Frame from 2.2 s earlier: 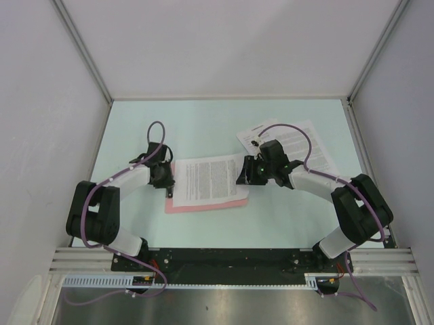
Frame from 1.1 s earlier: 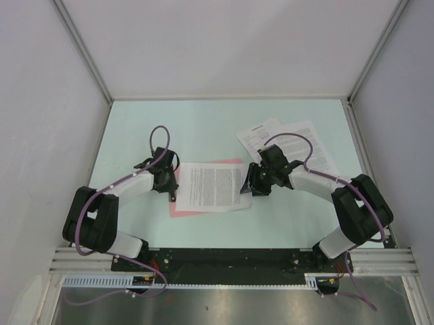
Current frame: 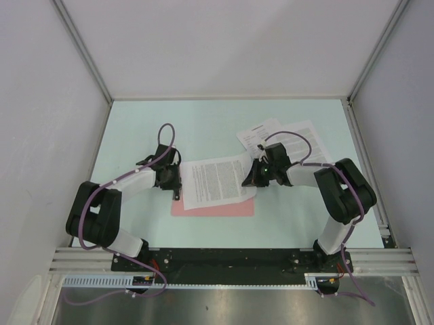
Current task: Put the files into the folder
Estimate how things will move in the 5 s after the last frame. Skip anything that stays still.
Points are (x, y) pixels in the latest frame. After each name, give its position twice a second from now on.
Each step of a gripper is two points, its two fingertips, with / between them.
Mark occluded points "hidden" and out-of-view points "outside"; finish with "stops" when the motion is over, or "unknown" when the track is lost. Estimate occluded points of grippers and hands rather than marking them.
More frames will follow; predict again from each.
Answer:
pink clipboard folder: (213, 191) (214, 192) (215, 191) (214, 191) (216, 191) (216, 191) (216, 190) (215, 189) (214, 189) (208, 188) (203, 187)
white sheet with dense text: (218, 181) (222, 184) (219, 184) (216, 185) (217, 185) (216, 188) (215, 188) (214, 187) (215, 187) (209, 186) (204, 186)
robot's left gripper: (175, 188)/(180, 187) (177, 188)/(181, 187) (176, 188)/(181, 187) (176, 189)/(181, 187) (176, 190)/(181, 188) (176, 190)/(180, 188) (176, 190)/(180, 188) (175, 190)/(179, 189) (166, 181)/(180, 177) (190, 184)/(202, 181) (191, 167)/(207, 166)
robot's right gripper: (243, 184)/(243, 184) (247, 190)/(247, 190) (244, 189)/(244, 189) (239, 190)/(239, 190) (241, 193)/(241, 193) (240, 194)/(240, 194) (239, 195)/(239, 195) (236, 193)/(236, 193) (230, 187)/(238, 190) (288, 165)/(306, 176) (315, 169)/(330, 186)

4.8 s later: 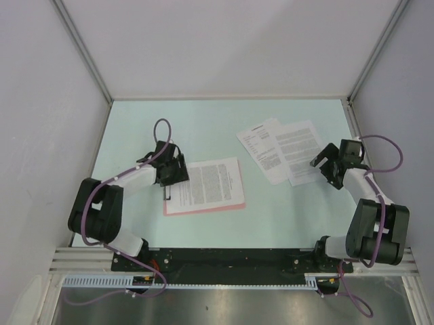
white sheet with paragraphs: (303, 152) (303, 152) (303, 152) (303, 152) (303, 151) (300, 148) (299, 148) (298, 147) stops
robot's left gripper: (173, 183)/(188, 179) (259, 140)/(271, 141) (289, 150)/(299, 147) (286, 157)/(295, 152) (286, 158)/(295, 154) (286, 159)/(296, 154) stops
robot's right gripper: (312, 164)/(328, 180) (312, 170)/(326, 187) (308, 171)/(321, 187) (305, 172)/(315, 189) (299, 163)/(308, 179) (299, 157)/(309, 172) (308, 153)/(321, 168) (313, 149)/(327, 164) (298, 146)/(309, 160) (300, 146)/(309, 161) (303, 146)/(311, 160)

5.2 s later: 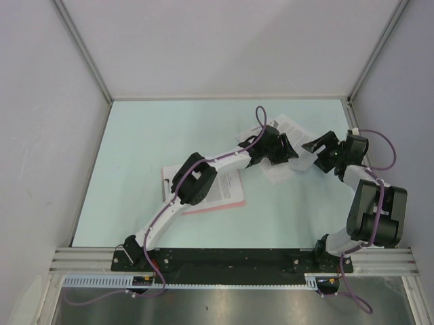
white sheet with paragraphs: (298, 144) (298, 144) (310, 143) (270, 148) (212, 164) (214, 184) (214, 182) (213, 180) (209, 181) (210, 181) (216, 175)
robot's left gripper: (288, 161)/(297, 157) (288, 161)/(297, 157) (272, 152)/(288, 151) (163, 162)/(181, 158) (148, 189)/(164, 182) (155, 189)/(170, 185) (158, 190)/(170, 188) (160, 188)/(169, 186) (167, 185)/(168, 185) (172, 184)/(172, 184) (163, 184)/(176, 181)
robot's right gripper: (304, 146)/(312, 159) (306, 155)/(309, 162) (315, 152)/(315, 152) (254, 148)/(254, 148) (225, 148)/(225, 148) (244, 180)/(244, 180) (241, 180)/(241, 180) (239, 179)/(239, 179) (235, 180)/(235, 180) (237, 182)/(237, 182) (245, 179)/(245, 179)

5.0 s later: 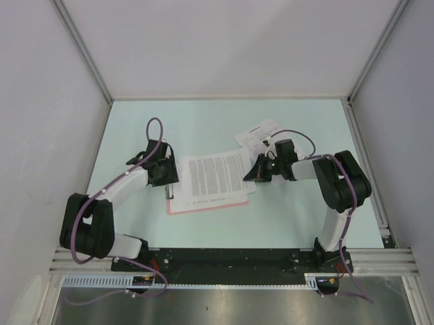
robot's left gripper: (164, 183)/(176, 180) (163, 186)/(175, 183) (167, 184)/(179, 182) (166, 186)/(178, 184) (167, 183)/(178, 182) (172, 182)/(174, 182) (172, 182)/(172, 182) (173, 183)/(173, 183) (167, 190)/(178, 187) stops

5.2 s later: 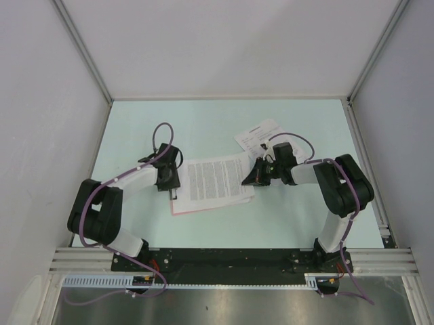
robot's left gripper: (168, 189)/(175, 187) (169, 188)/(175, 187) (172, 187)/(175, 187) (173, 187)/(175, 186) (174, 187)/(176, 186) (174, 186)/(177, 186) (174, 187)/(177, 186) (174, 187)/(177, 186) (165, 181)/(185, 176) (242, 157)/(256, 156) (275, 155)/(283, 150)
robot's right gripper: (242, 183)/(242, 183) (241, 183)/(241, 183) (241, 184)/(241, 184) (244, 187)/(244, 187) (241, 186)/(241, 186) (240, 185)/(240, 185) (239, 187)/(239, 187) (240, 189)/(240, 189) (234, 184)/(243, 186) (290, 159)/(307, 171) (296, 164)/(309, 179)

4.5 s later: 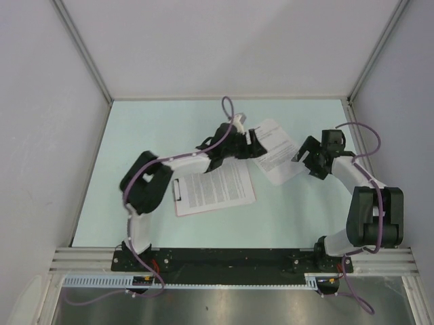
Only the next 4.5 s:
robot's left gripper: (254, 152)/(266, 150) (275, 154)/(284, 149) (275, 156)/(284, 151) (276, 157)/(285, 152) (276, 157)/(285, 152) (277, 159)/(286, 155) (278, 161)/(287, 158) (279, 153)/(288, 148) (275, 156)/(284, 149) (275, 156)/(284, 149)
robot's right gripper: (294, 160)/(310, 172) (295, 166)/(307, 180) (286, 159)/(296, 172) (283, 159)/(291, 172) (290, 156)/(295, 172) (294, 165)/(301, 182) (299, 160)/(312, 174) (303, 148)/(318, 157) (288, 153)/(303, 157) (288, 153)/(300, 161)

